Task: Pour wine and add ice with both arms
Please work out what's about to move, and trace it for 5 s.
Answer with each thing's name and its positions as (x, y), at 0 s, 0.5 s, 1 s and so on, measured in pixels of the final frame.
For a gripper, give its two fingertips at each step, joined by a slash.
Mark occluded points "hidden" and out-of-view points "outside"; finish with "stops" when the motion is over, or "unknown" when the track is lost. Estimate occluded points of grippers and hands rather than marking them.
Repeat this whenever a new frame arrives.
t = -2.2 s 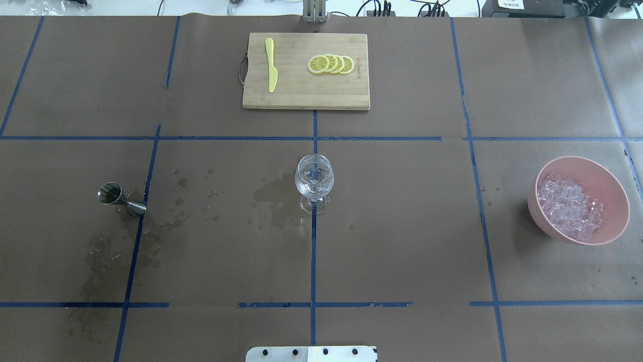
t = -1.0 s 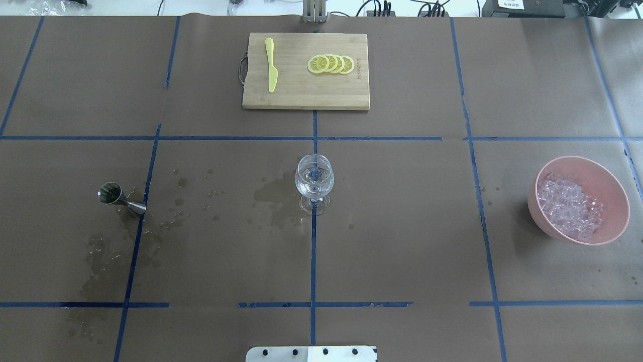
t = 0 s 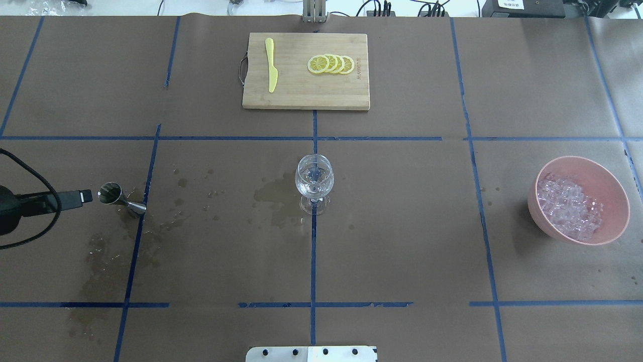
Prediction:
robot's left gripper: (53, 200)/(92, 197) (84, 231)/(125, 226) (87, 224)/(127, 220) (91, 210)/(131, 205) (107, 199)/(144, 194) (100, 195)/(138, 192) (103, 195)/(137, 192) (111, 199)/(139, 197) (118, 200)/(139, 199) stops
robot's right gripper: outside outside outside (627, 152)/outside (602, 161)/outside (599, 162)/(641, 166) (601, 165)/(642, 169) stops

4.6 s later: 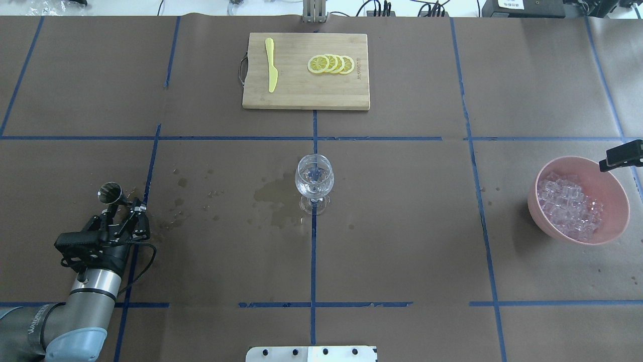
steel jigger: (121, 199) (121, 199) (121, 199) (121, 199) (121, 199) (121, 199) (121, 196) (122, 190) (124, 178) (144, 159) (166, 139)
robot's left gripper: (117, 201)/(139, 199) (118, 201)/(139, 199) (118, 201)/(139, 199) (118, 200)/(139, 198) (118, 199)/(138, 197) (116, 196)/(137, 194) (120, 194)/(138, 192) (127, 187)/(137, 186) (129, 175)/(139, 174) (154, 157)/(163, 156) (174, 140)/(184, 140)

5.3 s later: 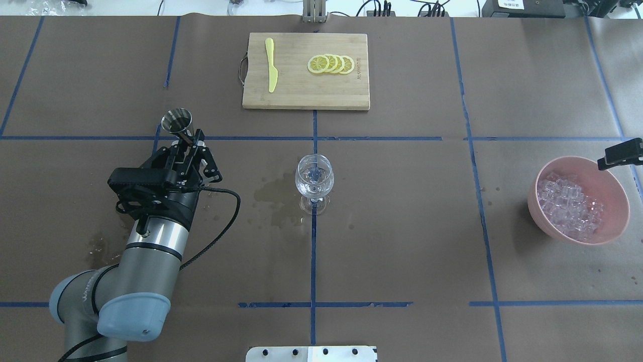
steel jigger: (182, 128) (216, 115) (238, 117) (265, 136) (278, 143) (274, 145) (271, 145) (268, 146) (266, 146) stops
robot's left gripper: (189, 130)/(200, 130) (218, 118)/(230, 120) (236, 120)/(248, 123) (255, 135)/(266, 140) (267, 137)/(275, 143) (266, 133)/(273, 140) (267, 131)/(272, 138) (264, 128)/(267, 135) (265, 135)/(267, 142) (266, 136)/(269, 143) (262, 129)/(265, 136)
robot's right gripper: (601, 165)/(642, 168) (600, 164)/(642, 167) (594, 167)/(636, 168) (589, 170)/(630, 170) (588, 170)/(629, 170) (588, 171)/(629, 171) (588, 171)/(629, 171) (588, 171)/(629, 171) (588, 171)/(629, 171) (589, 171)/(630, 171) (586, 177)/(627, 176)

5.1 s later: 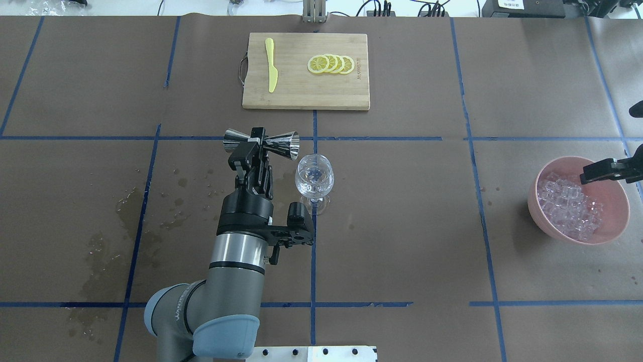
steel jigger: (263, 143) (248, 133) (224, 129) (197, 129) (181, 129) (165, 130) (154, 130) (133, 133) (114, 139) (105, 148) (111, 157)
robot's left gripper: (259, 126)/(263, 133) (240, 116)/(245, 123) (221, 113)/(227, 120) (189, 113)/(196, 120) (171, 114)/(178, 121) (156, 114)/(164, 121) (145, 114)/(154, 121) (121, 118)/(131, 125) (104, 125)/(115, 131) (95, 135)/(107, 141) (117, 148)/(129, 153)
robot's right gripper: (583, 179)/(625, 178) (573, 185)/(614, 183) (564, 185)/(604, 183) (559, 187)/(596, 184) (561, 189)/(590, 187) (561, 193)/(587, 191) (567, 191)/(576, 190) (569, 186)/(578, 185) (569, 182)/(579, 181) stops

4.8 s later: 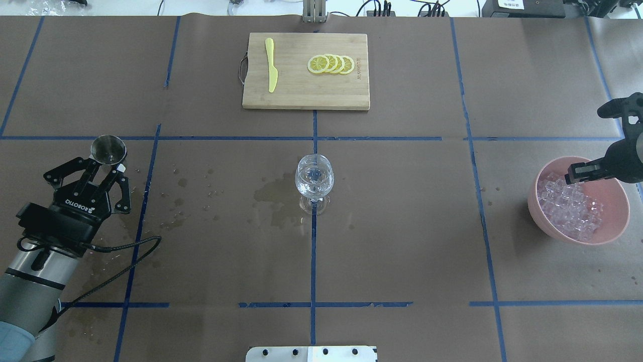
steel jigger: (110, 154) (117, 166) (130, 186) (133, 196) (128, 194) (125, 190) (117, 189) (111, 192) (102, 195) stops
clear ice cube: (569, 180) (568, 179) (568, 178) (569, 178) (569, 178) (569, 179) (568, 178) (567, 177) (565, 173) (557, 163) (534, 142)
robot's left gripper: (113, 144)/(124, 150) (127, 159)/(137, 163) (144, 183)/(153, 185) (144, 189)/(151, 191) (137, 189)/(147, 190) (131, 185)/(141, 187) (124, 183)/(133, 184) (120, 188)/(129, 189) (108, 192)/(116, 193) (109, 194)/(117, 194) (113, 195)/(121, 195)
robot's right gripper: (567, 179)/(577, 178) (566, 177)/(576, 176) (567, 177)/(576, 176) (567, 177)/(576, 176) (567, 177)/(577, 176) (568, 177)/(577, 176) (567, 176)/(576, 175) (566, 176)/(576, 175) (564, 174)/(574, 173) (555, 162)/(565, 160) (533, 142)/(543, 142)

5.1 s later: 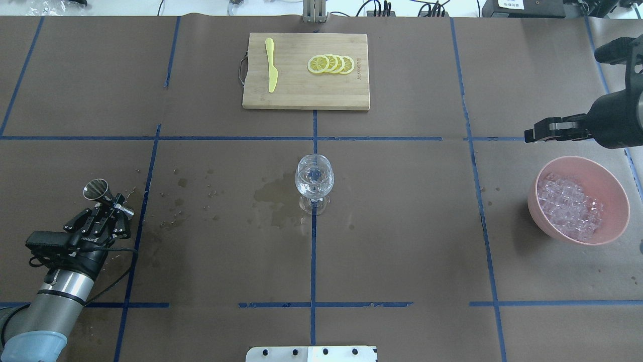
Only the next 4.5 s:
clear ice cube: (528, 137) (505, 125) (486, 123) (478, 125) (474, 127) (467, 126) (451, 123) (415, 123) (372, 131) (328, 144)
robot's left gripper: (114, 195)/(122, 195) (116, 194)/(125, 195) (116, 194)/(125, 195) (110, 195)/(129, 196) (99, 198)/(136, 200) (100, 198)/(137, 201) (101, 206)/(137, 210) (87, 222)/(122, 228) (80, 252)/(112, 262) (86, 262)/(117, 273)
robot's right gripper: (526, 136)/(536, 136) (502, 124)/(511, 124) (483, 122)/(492, 123) (476, 125)/(485, 126) (470, 126)/(479, 127) (464, 126)/(474, 127) (451, 122)/(461, 123) (408, 122)/(418, 124) (368, 126)/(378, 128) (325, 141)/(336, 143)

